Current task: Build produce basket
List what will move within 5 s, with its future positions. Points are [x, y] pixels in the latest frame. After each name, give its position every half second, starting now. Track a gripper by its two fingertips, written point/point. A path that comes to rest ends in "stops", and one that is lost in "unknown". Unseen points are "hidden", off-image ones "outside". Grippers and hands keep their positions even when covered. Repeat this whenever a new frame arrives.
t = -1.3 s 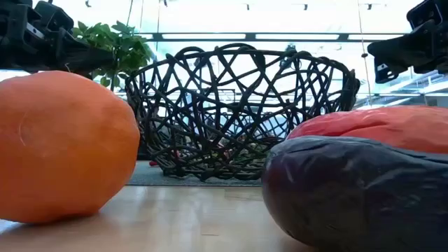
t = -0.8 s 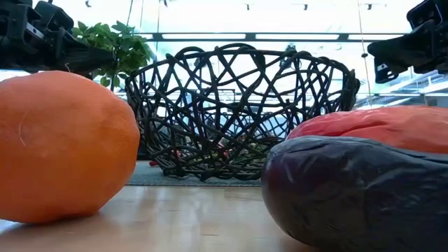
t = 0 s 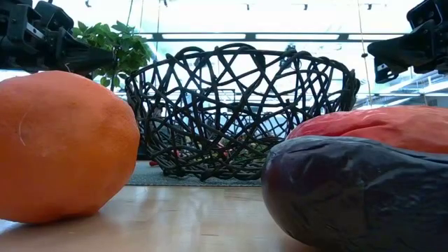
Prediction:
robot's left gripper: [115, 60]/[113, 59] [115, 60]/[114, 58] [121, 31]/[120, 30] [155, 25]/[155, 23] outside outside [149, 62]/[160, 54] [154, 101]/[172, 92] [160, 107]/[180, 99] [163, 106]/[183, 97] [164, 106]/[185, 99]
robot's right gripper: [369, 49]/[368, 51] [369, 50]/[368, 51] [369, 50]/[368, 51] [369, 49]/[368, 51] [365, 48]/[364, 49] [343, 38]/[343, 39] [314, 27]/[315, 28] [292, 7]/[292, 8] outside [272, 15]/[274, 22] [277, 54]/[287, 69]

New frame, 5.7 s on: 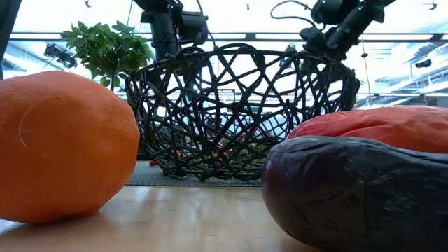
red chili pepper: [170, 158] [170, 158] [170, 158] [170, 158] [169, 158] [164, 154] [167, 115] [193, 67] [210, 101] [217, 148] [220, 150]
robot's left gripper: [165, 106]/[189, 100] [162, 105]/[186, 100] [164, 106]/[188, 101] [165, 134]/[189, 132] [157, 156]/[179, 159] [161, 158]/[168, 159] [162, 118]/[169, 117] [201, 62]/[207, 58] [203, 53]/[216, 40] [168, 33]/[188, 2] outside
robot's right gripper: [299, 80]/[312, 92] [303, 86]/[318, 99] [312, 93]/[327, 103] [319, 94]/[334, 104] [325, 93]/[341, 104] [327, 93]/[342, 104] [330, 94]/[345, 105] [330, 94]/[344, 105] [337, 90]/[350, 103] [351, 75]/[360, 92] [361, 59]/[371, 80]

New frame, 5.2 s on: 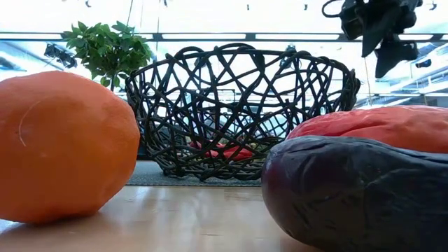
robot's left gripper: [56, 3]/outside outside outside outside outside outside outside outside outside outside outside
robot's right gripper: [366, 54]/[379, 77] [381, 39]/[402, 65] [379, 23]/[394, 56] [358, 15]/[372, 50] [349, 15]/[364, 49] [346, 15]/[362, 49] stops

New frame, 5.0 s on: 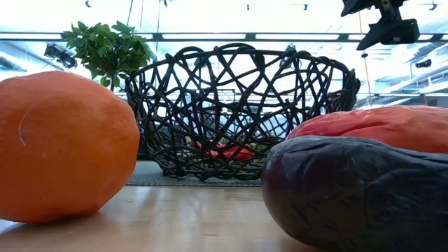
purple garlic string: hidden hidden hidden [30, 72] [92, 59] [153, 47] [189, 55] [229, 112] [239, 124] stops
robot's left gripper: outside outside outside outside [92, 21]/[93, 17] [189, 21]/[192, 16] [196, 60]/[200, 55] [192, 64]/[204, 51] [144, 22]/[150, 3] outside outside
robot's right gripper: [345, 17]/[359, 50] [346, 16]/[361, 49] [346, 16]/[361, 49] [346, 15]/[362, 49] [350, 21]/[366, 53] [353, 20]/[370, 52] [353, 22]/[373, 53] [353, 23]/[373, 53] [351, 18]/[368, 51] outside/[347, 32] outside/[355, 24]

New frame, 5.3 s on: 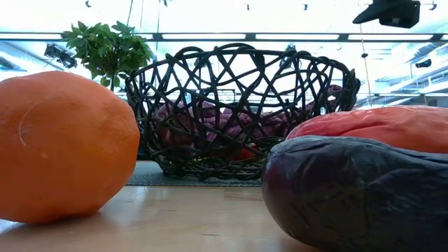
robot's left gripper: outside outside outside outside outside outside outside outside [242, 4]/outside [252, 9]/outside [247, 11]/outside
robot's right gripper: outside/[356, 23] outside/[365, 21] outside/[379, 11] outside/[395, 2] outside/[397, 3] outside/[403, 2] outside outside outside outside outside/[430, 4]

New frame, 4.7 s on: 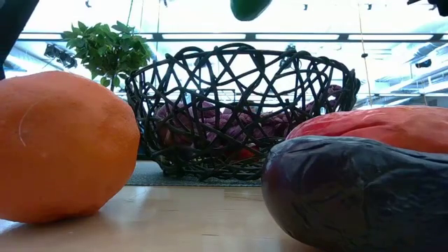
green cucumber: [252, 3] [247, 2] [246, 1] [251, 4] [258, 1] [265, 1] [273, 0] hidden hidden [262, 25] [278, 120]
robot's left gripper: [249, 12]/outside [246, 11]/outside [248, 7]/outside [249, 16]/outside [255, 12]/outside [270, 4]/outside [270, 3]/outside outside outside [253, 15]/outside [237, 28]/outside
robot's right gripper: outside/[415, 2] outside/[432, 6] outside/[435, 5] outside outside/[332, 10] outside/[331, 7] outside/[331, 6] outside outside stops

